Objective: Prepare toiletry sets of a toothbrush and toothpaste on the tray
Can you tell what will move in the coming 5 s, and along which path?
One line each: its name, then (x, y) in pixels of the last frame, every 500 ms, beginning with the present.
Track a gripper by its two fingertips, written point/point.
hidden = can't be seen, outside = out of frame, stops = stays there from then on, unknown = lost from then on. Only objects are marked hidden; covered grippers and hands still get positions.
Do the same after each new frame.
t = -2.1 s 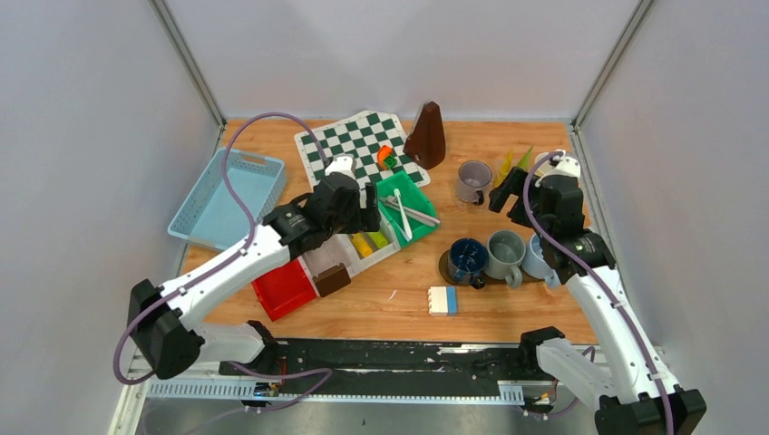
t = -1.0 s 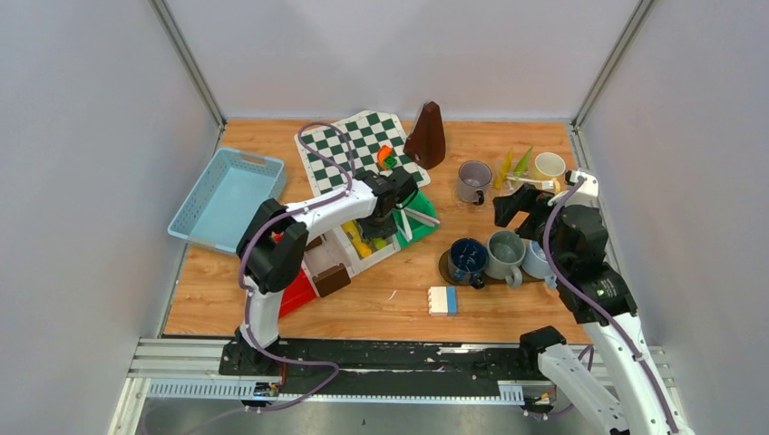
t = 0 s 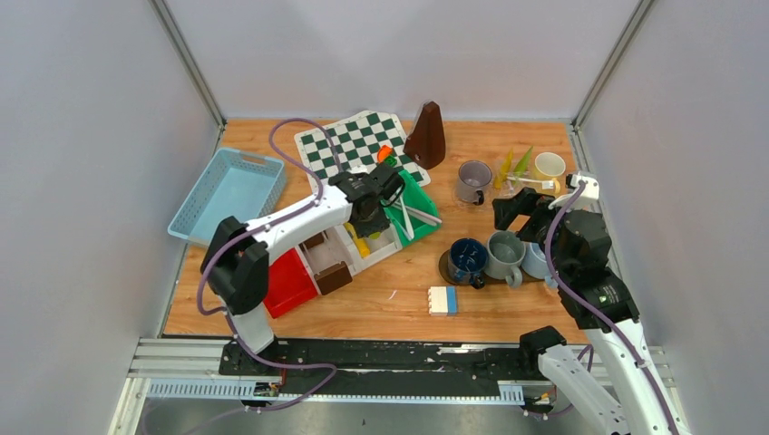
lime green toothpaste tube: (370, 221) (380, 208) (402, 196) (426, 208) (445, 215) (464, 217) (508, 217) (525, 230) (520, 234) (518, 243) (522, 246)
robot's left gripper: (369, 234)/(380, 230) (368, 212)/(379, 210) (386, 214)/(396, 219) (411, 227)/(420, 236) (424, 237)/(432, 246) (430, 233)/(442, 248) (397, 218)/(428, 240) (384, 221)/(417, 238) (373, 226)/(407, 243) (367, 235)/(401, 248) (360, 240)/(395, 246)
robot's right gripper: (495, 200)/(530, 206) (480, 203)/(513, 205) (457, 201)/(482, 202) (450, 193)/(470, 199) (445, 200)/(459, 206) (457, 202)/(458, 203) (526, 202)/(527, 202) (544, 219)/(546, 220) (535, 221)/(536, 222) (524, 232)/(527, 235) (522, 210)/(553, 229)

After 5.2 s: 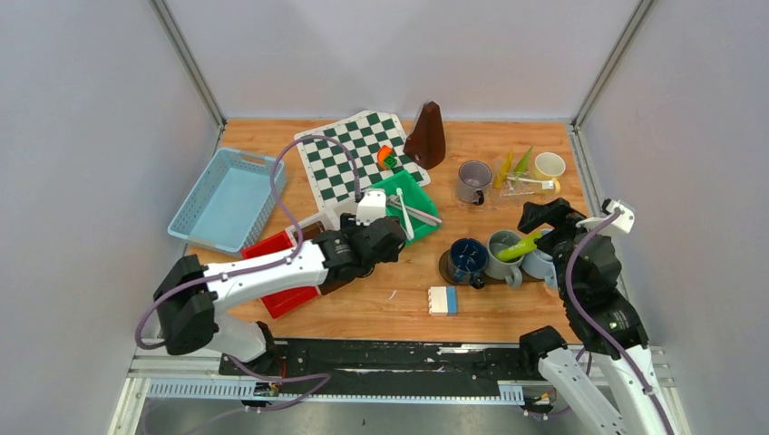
yellow toothpaste tube: hidden (357, 238) (358, 239) (358, 235) (358, 229) (373, 214) (402, 201) (437, 213) (451, 224) (456, 225) (474, 234)
robot's left gripper: (359, 240)/(389, 242) (362, 229)/(384, 228) (354, 238)/(373, 238) (355, 242)/(365, 242) (356, 238)/(363, 236) (359, 217)/(365, 216) (393, 218)/(398, 220) (424, 234)/(429, 238) (436, 238)/(440, 243) (428, 225)/(452, 248) (388, 223)/(422, 241)
robot's right gripper: (528, 204)/(559, 222) (533, 212)/(567, 227) (539, 219)/(575, 234) (541, 222)/(577, 237) (528, 219)/(564, 232) (493, 210)/(527, 217) (467, 207)/(495, 213) (457, 201)/(481, 208) (455, 201)/(469, 207) (461, 205)/(462, 205) (509, 210)/(509, 211)

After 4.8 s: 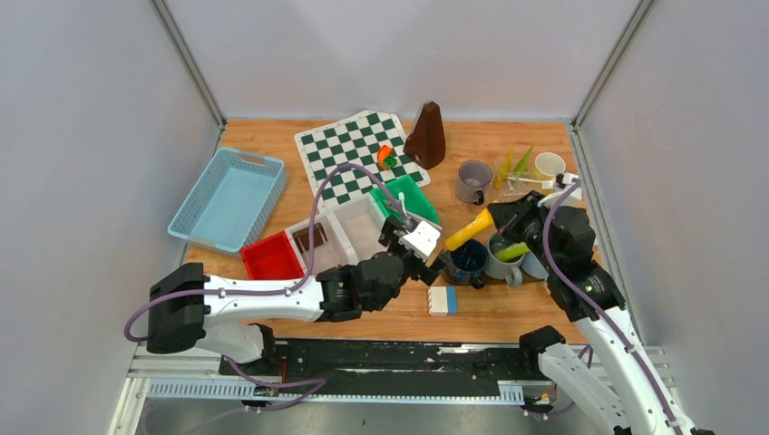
yellow toothpaste tube: (470, 230) (480, 241) (478, 253) stops
white toothbrush: (406, 219) (406, 219) (406, 219) (406, 219) (406, 219) (406, 219) (407, 218) (410, 206) (414, 194) (439, 193) (458, 198)
robot's left gripper: (411, 224)/(443, 248) (364, 226)/(400, 236) (359, 234)/(394, 241) (373, 218)/(406, 221) (396, 209)/(410, 211) (406, 218)/(418, 220) (403, 225)/(411, 227) (404, 220)/(408, 221) (410, 208)/(415, 208) (426, 211)/(430, 214) (441, 211)/(444, 215)
robot's right gripper: (491, 205)/(492, 205) (512, 221)/(513, 222) (491, 228)/(501, 234) (500, 214)/(529, 227) (531, 212)/(566, 228) (536, 219)/(572, 236) (540, 220)/(576, 237) (539, 220)/(576, 237) (532, 208)/(570, 220) (510, 194)/(547, 200) (495, 183)/(525, 196)

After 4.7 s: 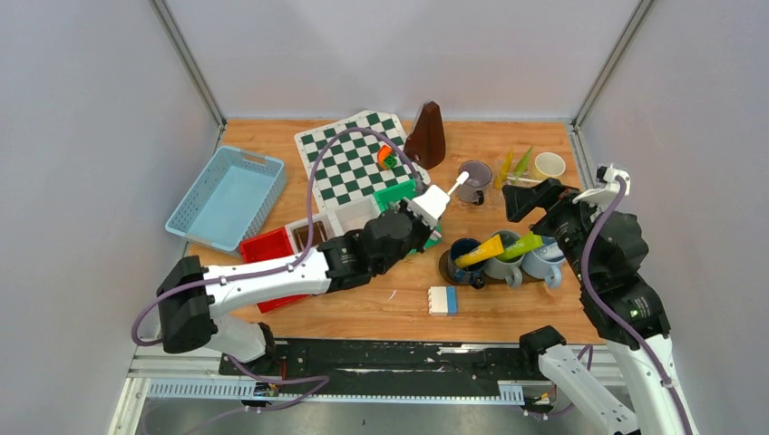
white toothbrush: (448, 193) (462, 200) (474, 210) (483, 218) (506, 222) (541, 227) (564, 236) hidden (558, 238) stops
robot's left gripper: (432, 212)/(436, 216) (443, 212)/(447, 216) (454, 222)/(456, 226) (459, 229)/(462, 233) (448, 223)/(470, 254) (424, 224)/(454, 251) (388, 225)/(422, 243) (377, 233)/(411, 247) (374, 235)/(407, 247) (384, 228)/(419, 232) (403, 226)/(421, 227)
robot's right gripper: (506, 186)/(541, 193) (491, 183)/(519, 198) (484, 183)/(505, 201) (494, 196)/(496, 199) (526, 193)/(530, 197) (593, 201)/(598, 206) (610, 211)/(615, 216) (596, 209)/(600, 214) (574, 210)/(588, 225) (578, 194)/(604, 222) (573, 202)/(602, 228)

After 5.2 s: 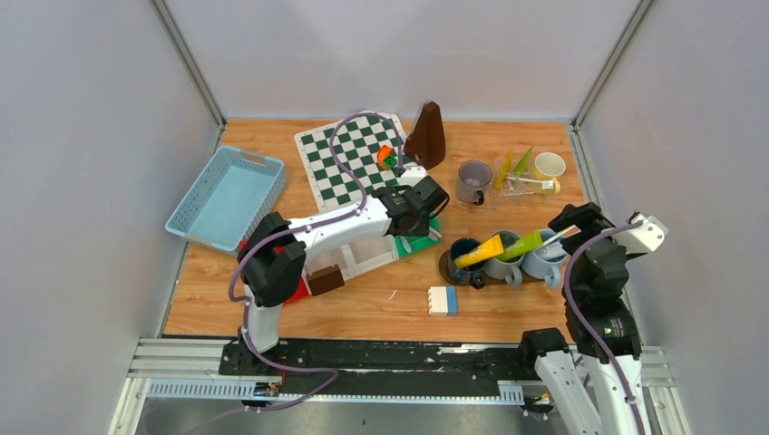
grey toothbrush: (416, 220) (416, 220) (416, 221) (411, 223) (404, 220) (402, 204) (417, 185) (443, 202) (467, 217) (479, 217) (500, 215)
robot's left gripper: (403, 227)/(419, 227) (403, 226)/(418, 225) (407, 227)/(421, 224) (409, 232)/(416, 231) (406, 229)/(409, 228) (405, 219)/(408, 218) (410, 213)/(414, 215) (435, 217)/(438, 220) (451, 226)/(453, 229) (457, 228)/(459, 231) (444, 216)/(467, 245)
robot's right gripper: (570, 206)/(600, 231) (569, 209)/(600, 233) (569, 209)/(600, 233) (569, 209)/(600, 233) (567, 209)/(599, 232) (549, 195)/(584, 212) (515, 189)/(547, 201) (493, 192)/(515, 207) (483, 196)/(499, 212) (487, 204)/(490, 207) (505, 199)/(508, 202)

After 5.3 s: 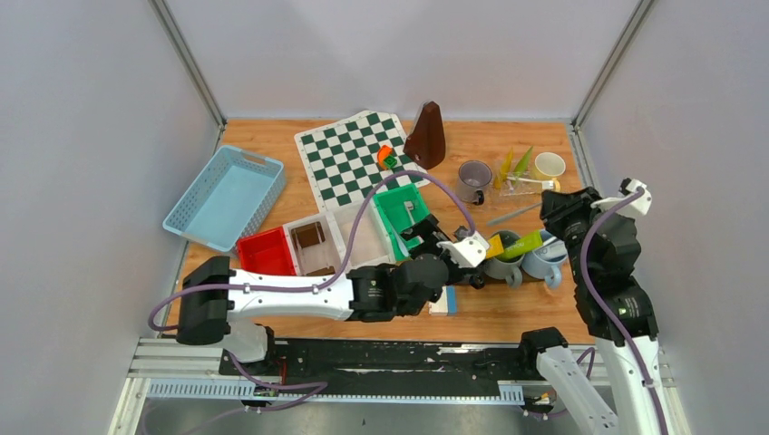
grey toothbrush: (515, 213) (538, 225) (523, 239) (521, 237) stops
pale pink toothbrush: (416, 226) hidden hidden hidden hidden (416, 226) (415, 226) (411, 224) (413, 217) (427, 209) (442, 202)
robot's left gripper: (430, 217)/(459, 245) (398, 217)/(432, 236) (385, 224)/(420, 238) (382, 227)/(417, 238) (393, 222)/(422, 226) (402, 225)/(418, 226) (406, 229)/(419, 229) (410, 234)/(411, 234) (412, 216)/(412, 216) (410, 211)/(410, 211) (427, 217)/(427, 217)
robot's right gripper: (547, 192)/(552, 195) (571, 204)/(577, 208) (539, 220)/(544, 223) (526, 217)/(547, 232) (551, 207)/(582, 229) (554, 214)/(586, 236) (555, 219)/(587, 241) (554, 219)/(587, 240) (547, 213)/(580, 232) (526, 198)/(560, 210) (497, 199)/(524, 205)

